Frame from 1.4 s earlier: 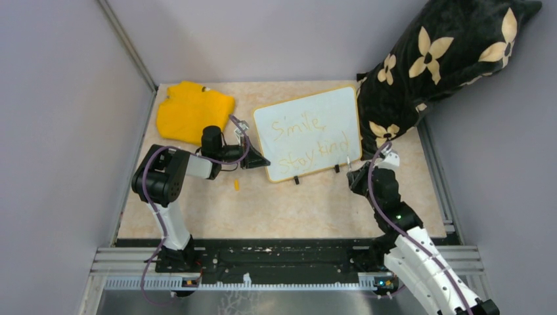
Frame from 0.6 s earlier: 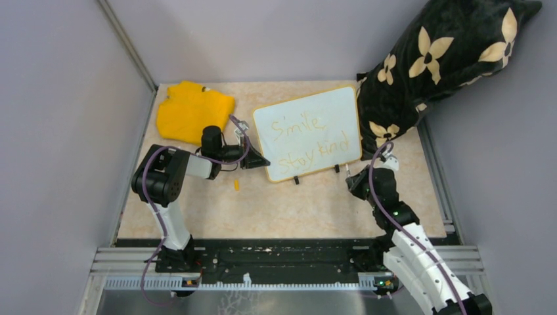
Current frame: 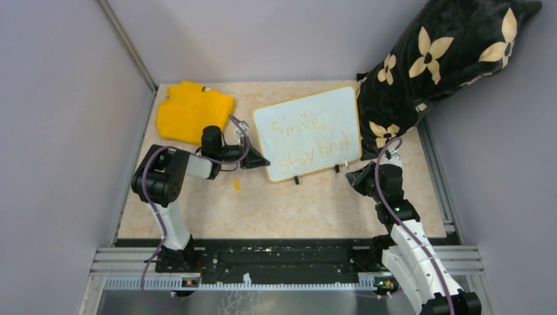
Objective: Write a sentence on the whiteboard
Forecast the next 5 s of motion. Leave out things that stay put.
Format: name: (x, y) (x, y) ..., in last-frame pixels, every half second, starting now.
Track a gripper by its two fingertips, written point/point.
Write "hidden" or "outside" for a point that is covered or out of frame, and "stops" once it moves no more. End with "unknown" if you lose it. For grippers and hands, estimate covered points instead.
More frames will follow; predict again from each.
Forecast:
white marker pen: (350, 172) (352, 167) (353, 161) (354, 158) (354, 159) (353, 165) (352, 168) (352, 165) stops
robot's right gripper: (348, 174)/(349, 176) (350, 168)/(351, 169) (352, 160)/(354, 161) (352, 159)/(354, 160) (353, 159)/(355, 160) (351, 168)/(353, 169) (351, 170)/(352, 171) (351, 167)/(353, 168) stops

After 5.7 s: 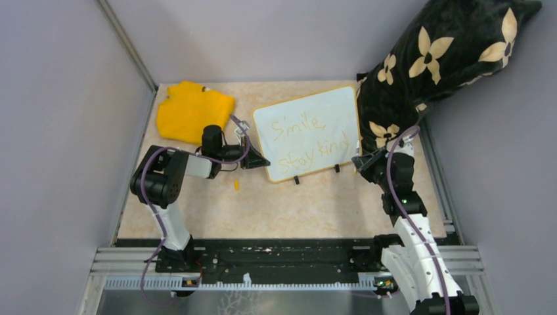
white marker pen: (356, 157) (349, 146) (343, 147) (339, 145) (324, 159) (310, 172) (308, 175) (311, 173) (313, 172) stops
robot's left gripper: (269, 162)/(269, 162) (268, 159)/(269, 162) (262, 154)/(270, 161) (234, 142)/(252, 143) (210, 161)/(231, 153) (225, 190)/(245, 189) (225, 187)/(240, 186) (229, 187)/(242, 185) (233, 186)/(241, 184) (234, 186)/(237, 185) (233, 188)/(233, 188)
robot's right gripper: (354, 158)/(355, 160) (346, 150)/(348, 151) (340, 154)/(341, 154) (337, 153)/(338, 153) (314, 160)/(316, 159) (307, 184)/(309, 183) (310, 184)/(312, 183) (313, 182)/(315, 181) (315, 181)/(317, 180) stops

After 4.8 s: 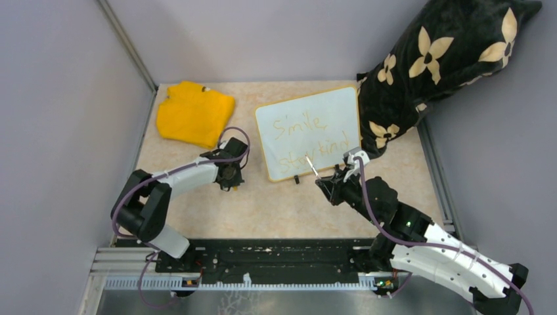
white marker pen: (315, 171) (311, 158) (291, 151) (276, 157) (270, 167) (264, 170) (254, 177) (248, 179) (247, 178) (245, 176) (244, 174)
yellow marker cap: (235, 186) hidden (226, 119) (227, 121) (228, 127) (229, 135) (229, 141) (229, 142) (229, 143) stops
robot's left gripper: (235, 185)/(235, 185) (227, 152)/(227, 152) (224, 105)/(224, 105) (224, 115)/(224, 115) (228, 125)/(228, 125) (230, 134)/(230, 134) (229, 139)/(229, 139) (229, 139)/(229, 139) (229, 140)/(229, 140) stops
robot's right gripper: (317, 180)/(319, 179) (313, 167)/(315, 166) (278, 158)/(280, 156) (277, 172)/(280, 170) (269, 173)/(272, 171) (266, 177)/(268, 175) (256, 185)/(258, 183) (251, 186)/(253, 183) stops

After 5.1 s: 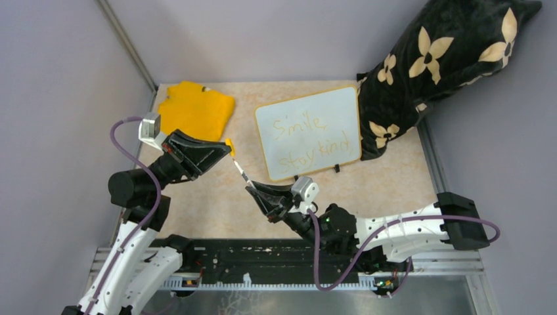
robot's right gripper: (247, 185)/(250, 182) (247, 184)/(250, 182) (247, 183)/(249, 181) (246, 183)/(248, 181) (244, 181)/(246, 178) (240, 176)/(243, 174) (240, 173)/(242, 171) (241, 171)/(243, 169) (242, 169)/(245, 167) (246, 168)/(248, 166) (247, 166)/(249, 164)

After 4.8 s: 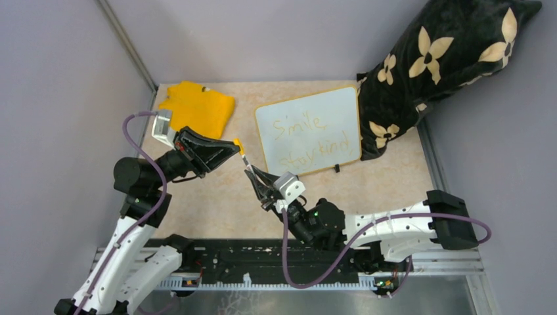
robot's left gripper: (241, 147)/(241, 147) (244, 147)/(244, 147) (244, 147)/(244, 147) (243, 147)/(243, 147) (241, 151)/(244, 162) (237, 148)/(241, 168) (236, 134)/(241, 155) (241, 138)/(244, 151) (246, 150)/(246, 150) (247, 153)/(250, 163) (248, 162)/(248, 162)

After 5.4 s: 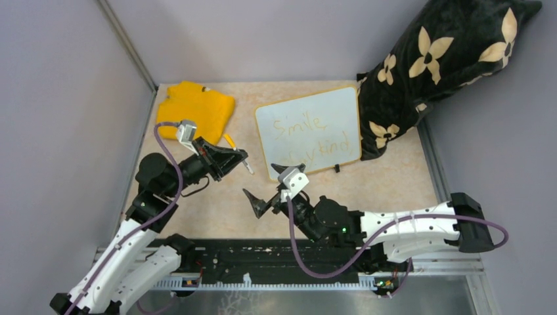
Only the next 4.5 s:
white marker pen: (242, 157) (239, 159) (238, 160) (241, 163) (244, 166) (247, 168) stops
yellow marker cap: (230, 141) (232, 143) (236, 144) (237, 147) (238, 150) (239, 152) (243, 151) stops
robot's left gripper: (246, 152)/(246, 152) (243, 155)/(243, 155) (241, 159)/(241, 159) (251, 162)/(251, 162) (252, 164)/(252, 164) (253, 168)/(253, 168) (255, 167)/(257, 175) (246, 151)/(251, 161) (246, 147)/(250, 152) (248, 151)/(248, 151)
robot's right gripper: (244, 187)/(271, 164) (289, 165)/(317, 158) (300, 173)/(329, 166) (282, 188)/(304, 177) (246, 187)/(261, 175) (243, 184)/(251, 176) (247, 183)/(248, 182) stops

